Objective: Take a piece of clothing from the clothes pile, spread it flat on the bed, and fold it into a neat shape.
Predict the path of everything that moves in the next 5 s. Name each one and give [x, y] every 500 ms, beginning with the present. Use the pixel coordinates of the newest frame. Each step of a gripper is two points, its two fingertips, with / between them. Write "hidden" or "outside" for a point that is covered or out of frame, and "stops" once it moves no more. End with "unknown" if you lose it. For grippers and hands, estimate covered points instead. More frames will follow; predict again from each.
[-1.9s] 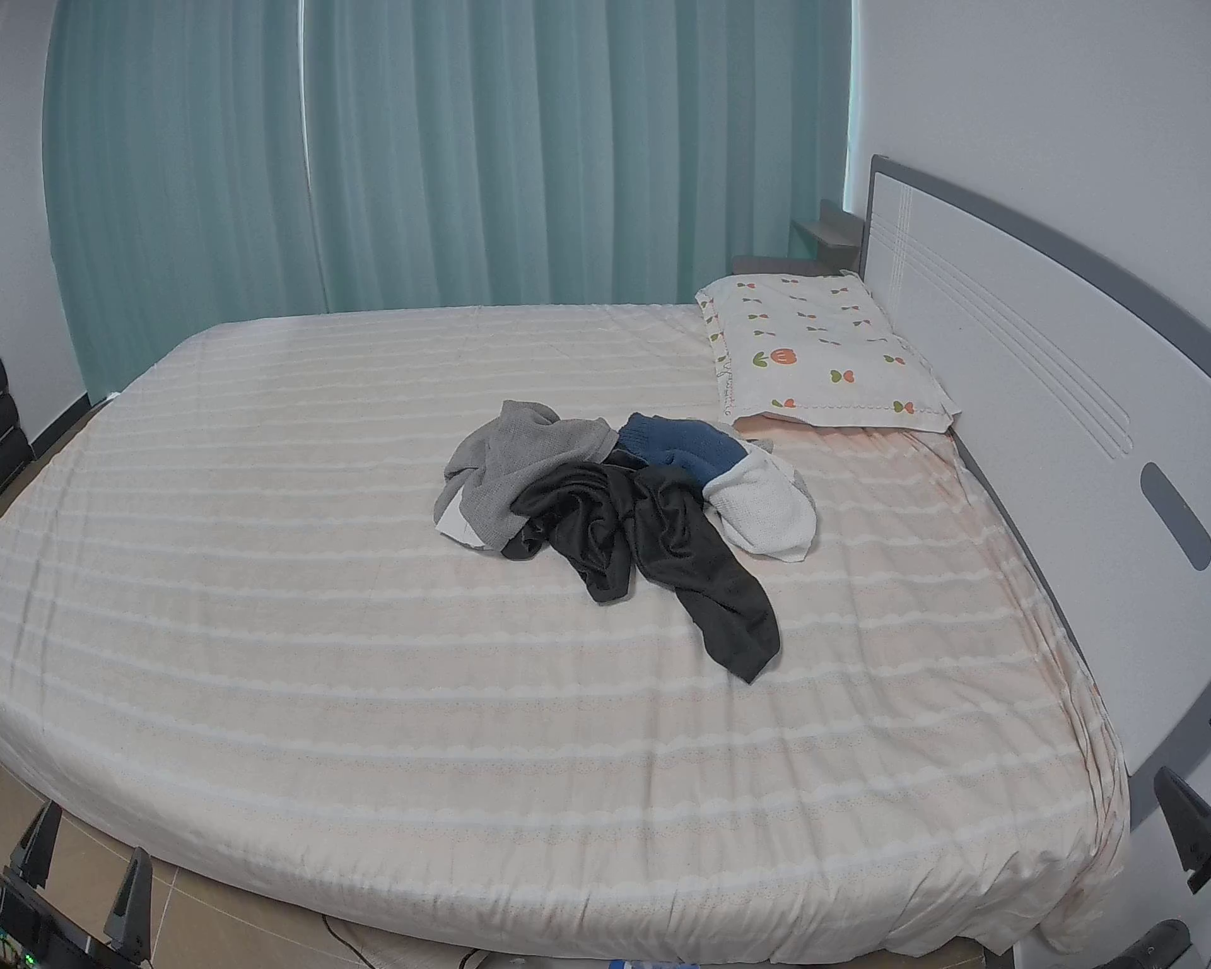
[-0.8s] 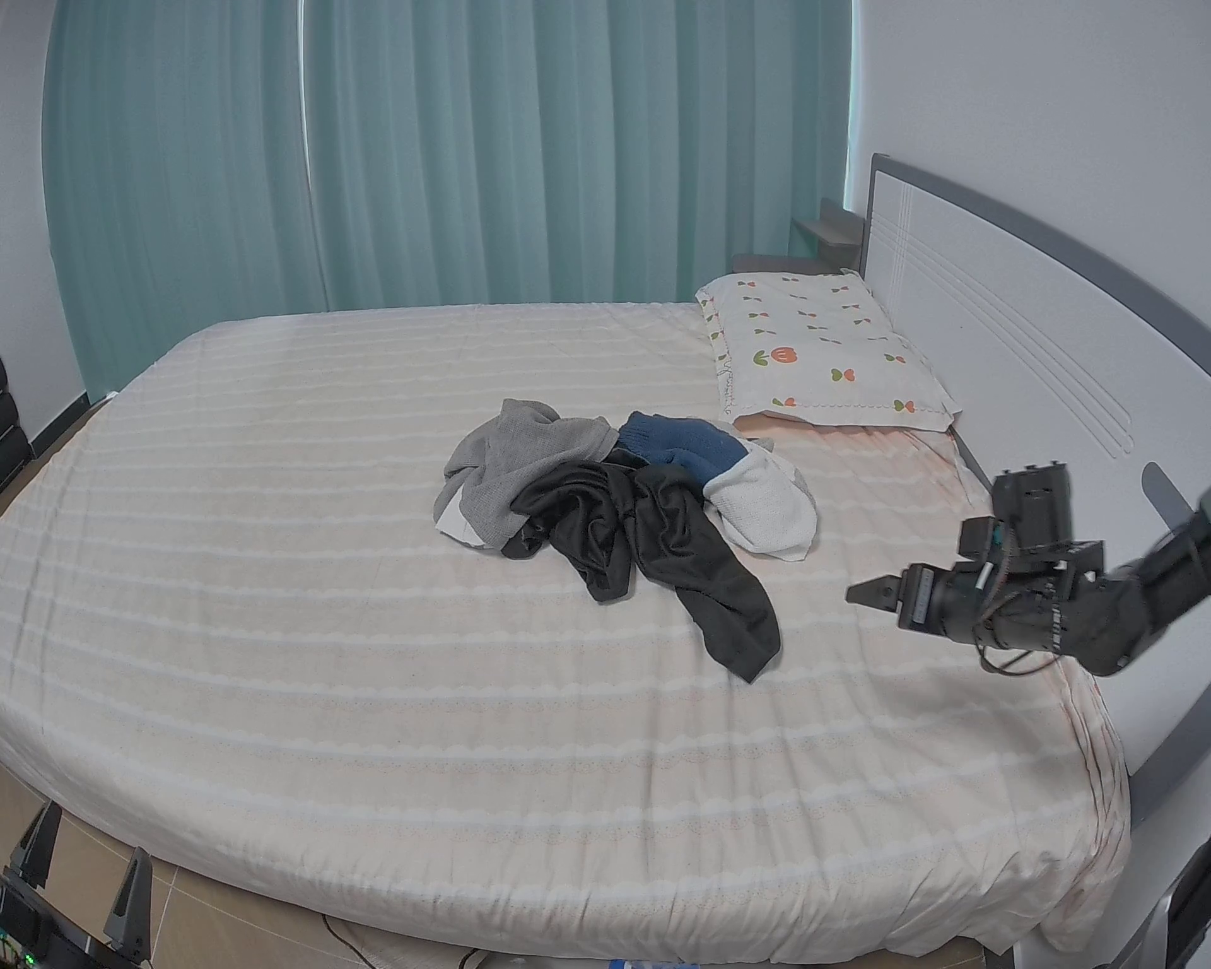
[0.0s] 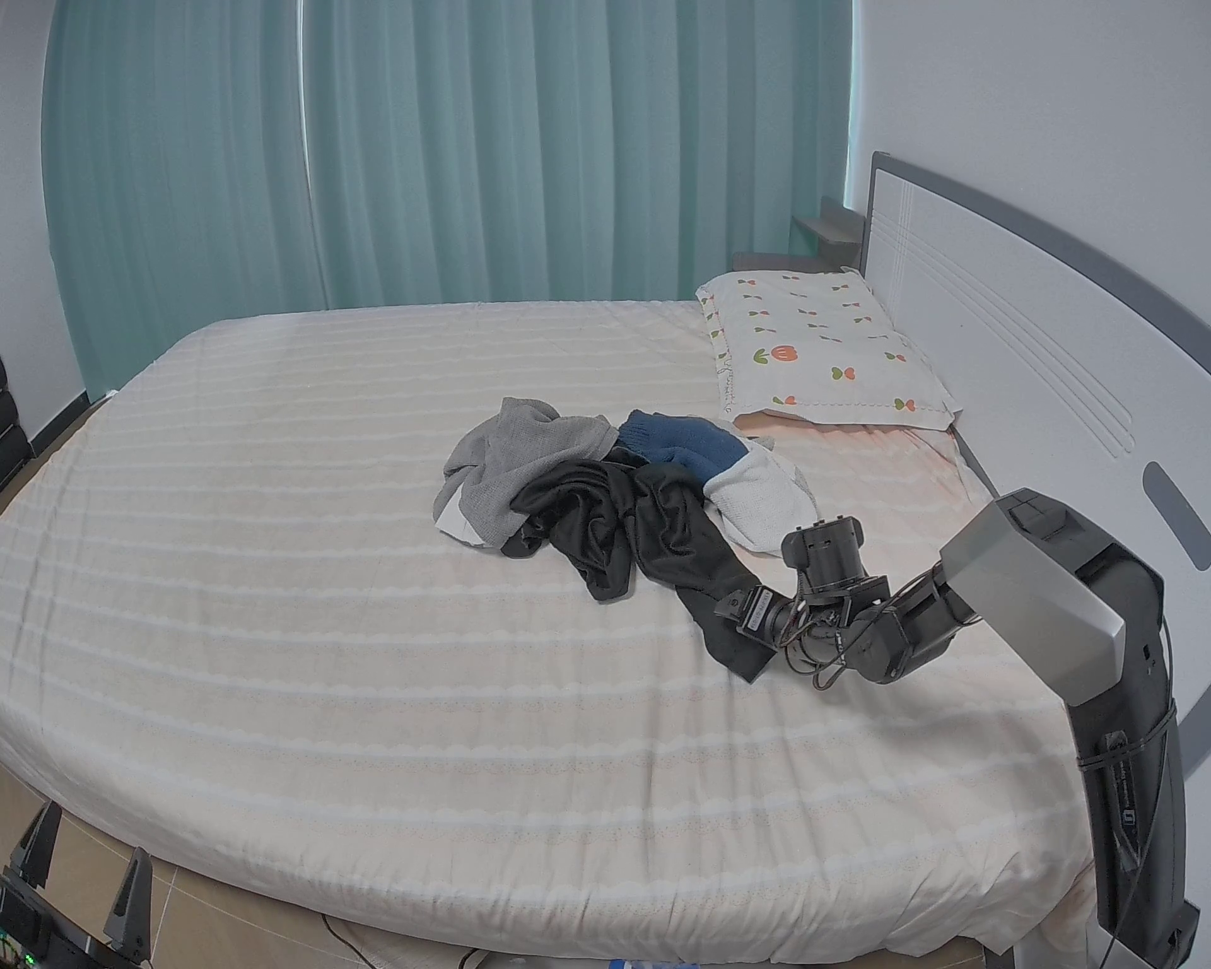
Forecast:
black T-shirt: [655, 541] [655, 541] [658, 551] [699, 584] [745, 617] [745, 619] [742, 623] [755, 620] [768, 642] [778, 602] [778, 570]
robot's left gripper: [59, 806]/[144, 852] [59, 806]/[144, 852] [60, 806]/[144, 852] [59, 806]/[144, 853] [58, 802]/[145, 853] [49, 722]/[127, 769] [193, 660]/[287, 694] [427, 647]/[532, 664] [556, 666]/[654, 674] [564, 656]/[654, 657] [590, 635]/[675, 634]
robot's right gripper: [725, 599]/[791, 634] [738, 616]/[747, 621] [750, 617]/[753, 620] [800, 584]/[802, 588] [846, 535]/[846, 539] [843, 535]/[843, 539] [830, 550]/[830, 554] [851, 536]/[851, 540] [873, 531]/[872, 535] [870, 440]/[868, 445] [864, 326]/[863, 334]

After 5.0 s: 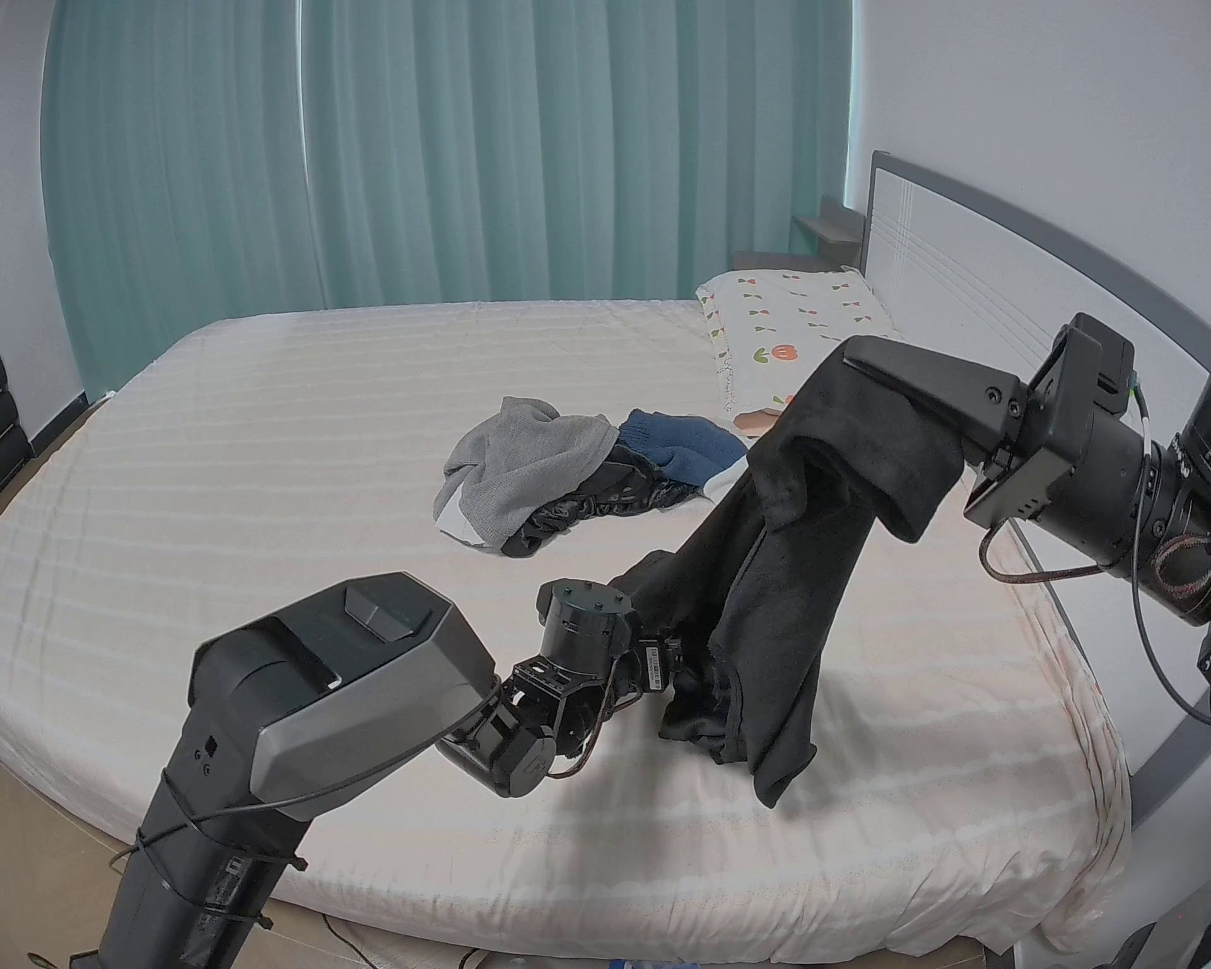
black T-shirt: [778, 570] [773, 604] [738, 611] [713, 637] [704, 682] [693, 681] [682, 669] [676, 662] [689, 658] [711, 655] [729, 655]
robot's left gripper: [590, 635]/[675, 634] [613, 650]/[617, 649] [552, 584]/[556, 581] [476, 526]/[480, 522] [502, 627]/[507, 622] [504, 672]/[508, 668] [490, 662]/[493, 657] [475, 641]/[478, 636] [470, 624]/[473, 619] [463, 609]/[466, 604] [462, 609]/[465, 603]
robot's right gripper: [864, 326]/[863, 334] [862, 353]/[862, 360] [795, 404]/[797, 409] [815, 407]/[817, 411] [800, 538]/[803, 541] [787, 577]/[791, 580] [785, 586]/[788, 589] [783, 587]/[786, 590] [803, 555]/[806, 558] [800, 500]/[803, 504] [797, 516]/[800, 519]

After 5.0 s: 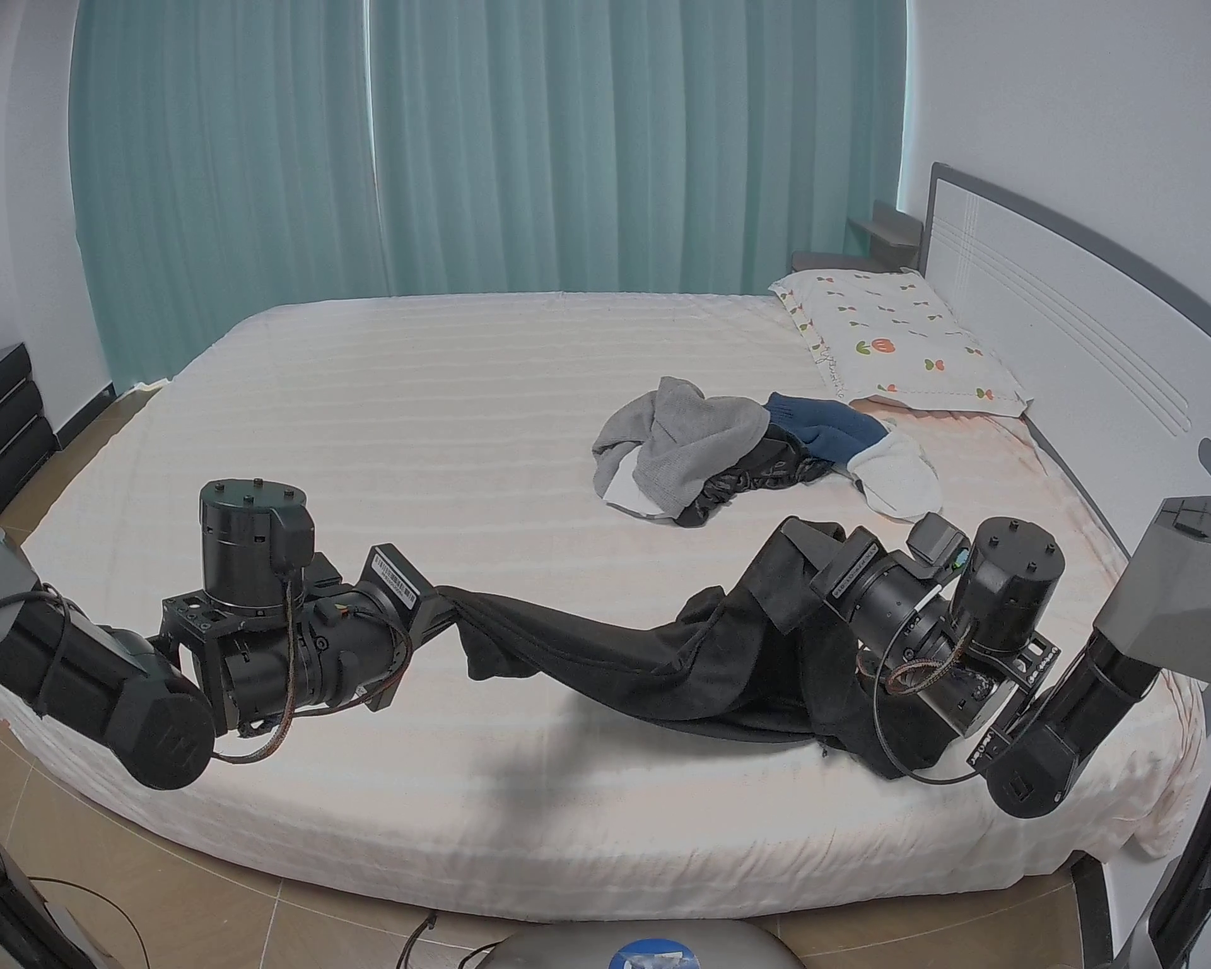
black T-shirt: [730, 655] [734, 662] [732, 657] [725, 654] [724, 638] [723, 622] [722, 602] [703, 517] [676, 505] [682, 559] [678, 651]
robot's left gripper: [462, 609]/[465, 604] [463, 618]/[466, 612] [463, 624]/[466, 619] [457, 621]/[459, 615] [462, 627]/[465, 622] [474, 630]/[476, 625] [420, 555]/[422, 549] [346, 412]/[348, 404] [358, 344]/[361, 337] [427, 392]/[430, 386] [469, 471]/[472, 466]
robot's right gripper: [797, 517]/[800, 520] [802, 521]/[805, 525] [805, 528]/[808, 532] [817, 519]/[820, 523] [831, 506]/[834, 509] [843, 499]/[846, 502] [918, 414]/[920, 418] [1052, 156]/[1053, 164] [973, 155]/[976, 161] [907, 246]/[910, 250] [851, 370]/[854, 373]

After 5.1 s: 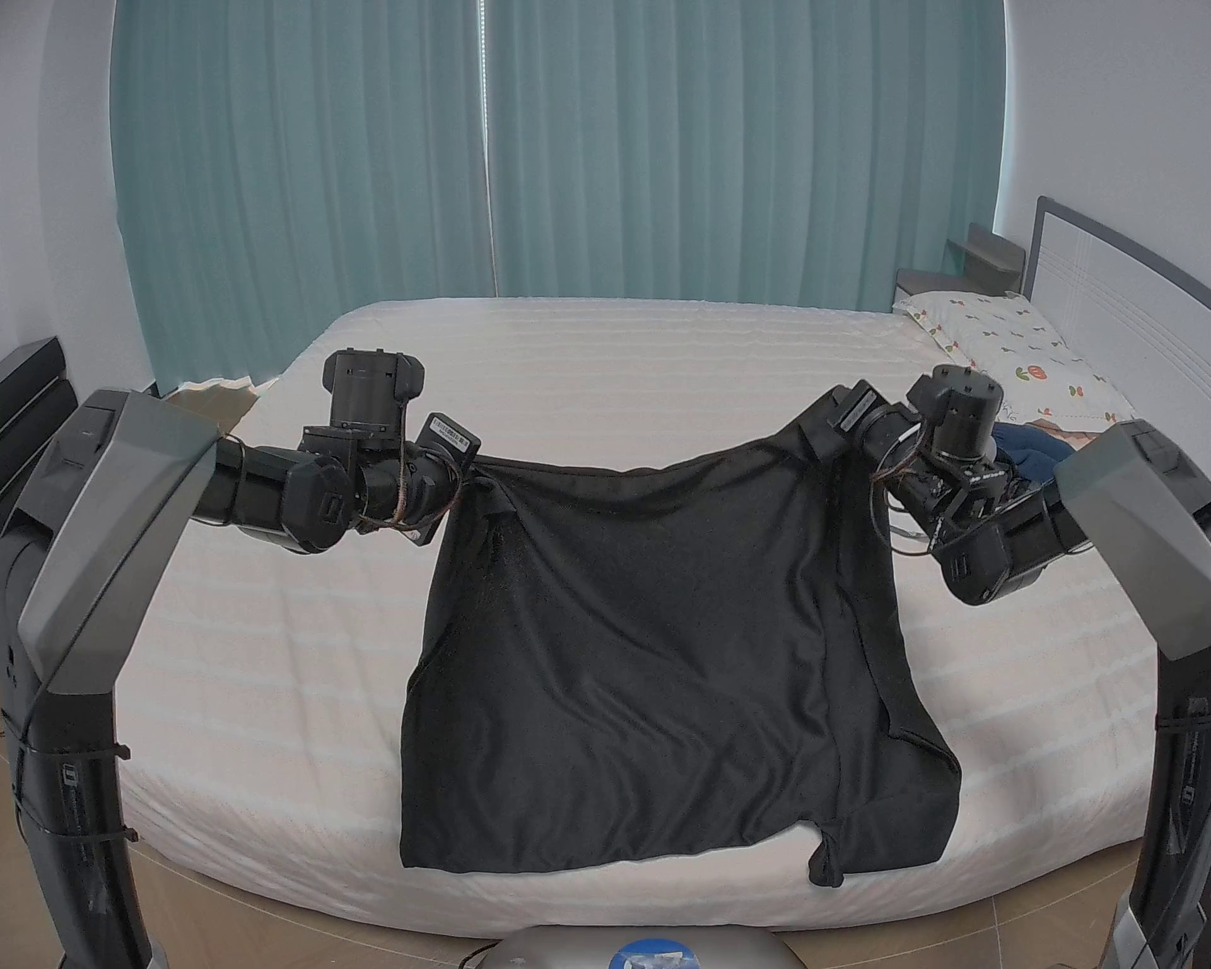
black T-shirt: [677, 664] [677, 692] [675, 708] [675, 719] [675, 719] [675, 719] [675, 705] [674, 692] [675, 685] [636, 691] [636, 695]
robot's left gripper: [472, 479]/[475, 475] [471, 539]/[489, 503] [436, 628]/[477, 562] [413, 659]/[462, 597] [403, 702]/[455, 635] [396, 742]/[448, 674] [388, 764]/[445, 701] [389, 764]/[445, 700] [402, 762]/[457, 695] [381, 775]/[446, 720] [337, 821]/[416, 800]
robot's right gripper: [848, 386]/[851, 389] [807, 468]/[835, 489] [819, 526]/[872, 563] [831, 552]/[884, 589] [867, 559]/[919, 599] [877, 647]/[929, 688] [872, 673]/[927, 711] [865, 681]/[922, 717] stops

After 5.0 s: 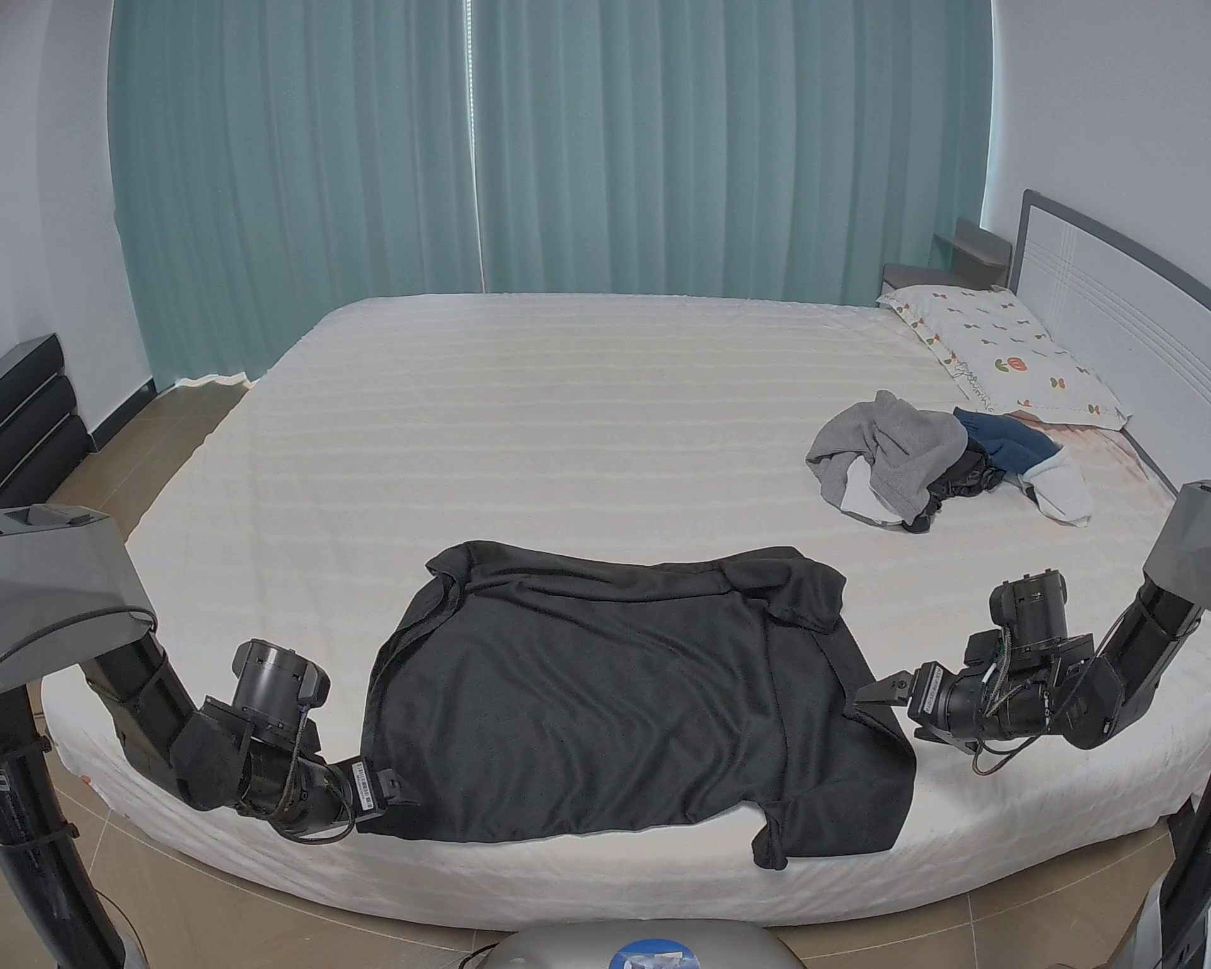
robot's left gripper: [337, 821]/[416, 800] [343, 826]/[423, 806] [374, 814]/[391, 810] [347, 781]/[352, 780] [330, 771]/[334, 770] [330, 786]/[335, 784] [329, 790]/[333, 788] [330, 789]/[334, 787] [331, 788]/[335, 787] [331, 745]/[334, 743] [330, 735]/[334, 732]
robot's right gripper: [861, 689]/[917, 724] [860, 693]/[917, 727] [858, 698]/[915, 731] [848, 695]/[905, 729] [808, 680]/[866, 723] [844, 643]/[898, 688] [890, 631]/[939, 679] [870, 719]/[927, 741] [874, 736]/[898, 745] [882, 667]/[884, 669] [847, 637]/[875, 656]

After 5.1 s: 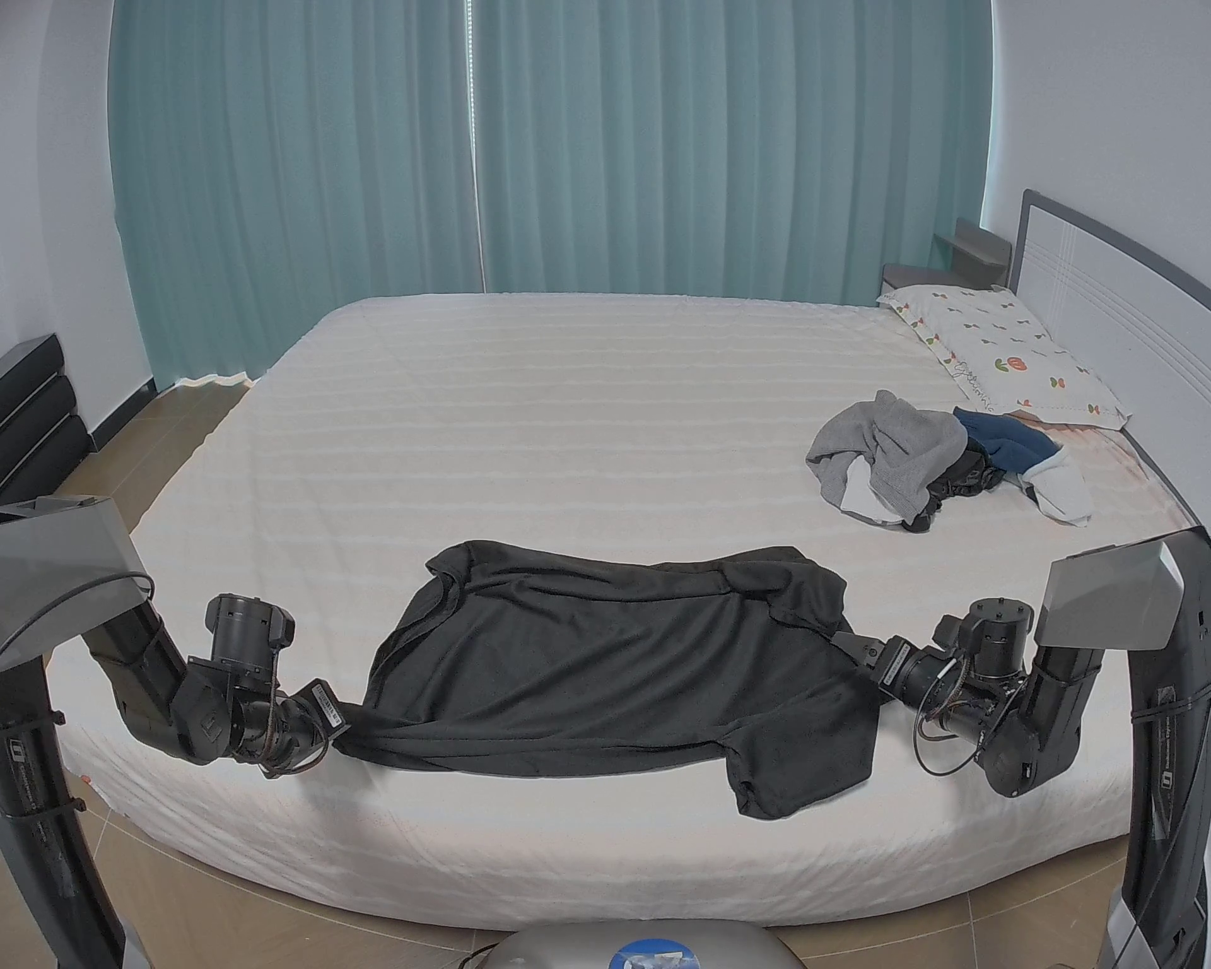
black T-shirt: [632, 672] [632, 672] [632, 672] [631, 670] [628, 668] [628, 668] [628, 668] [630, 670] [641, 693] [635, 711] [626, 723]
robot's left gripper: [331, 735]/[335, 733] [331, 739]/[335, 737] [332, 742]/[335, 740] [332, 741]/[336, 739] [333, 741]/[336, 739] [333, 742]/[337, 740] [333, 743]/[337, 740] [333, 745]/[336, 742] [323, 778]/[327, 777] [303, 842]/[307, 842] [276, 844]/[348, 843]
robot's right gripper: [842, 629]/[883, 657] [858, 663]/[902, 697] [830, 714]/[880, 737] [848, 701]/[851, 702] [843, 673]/[846, 675] [838, 655]/[881, 686] [804, 717]/[853, 732] [845, 735]/[848, 736] [880, 793]/[883, 793] [913, 821]/[917, 820] [888, 817]/[940, 804]

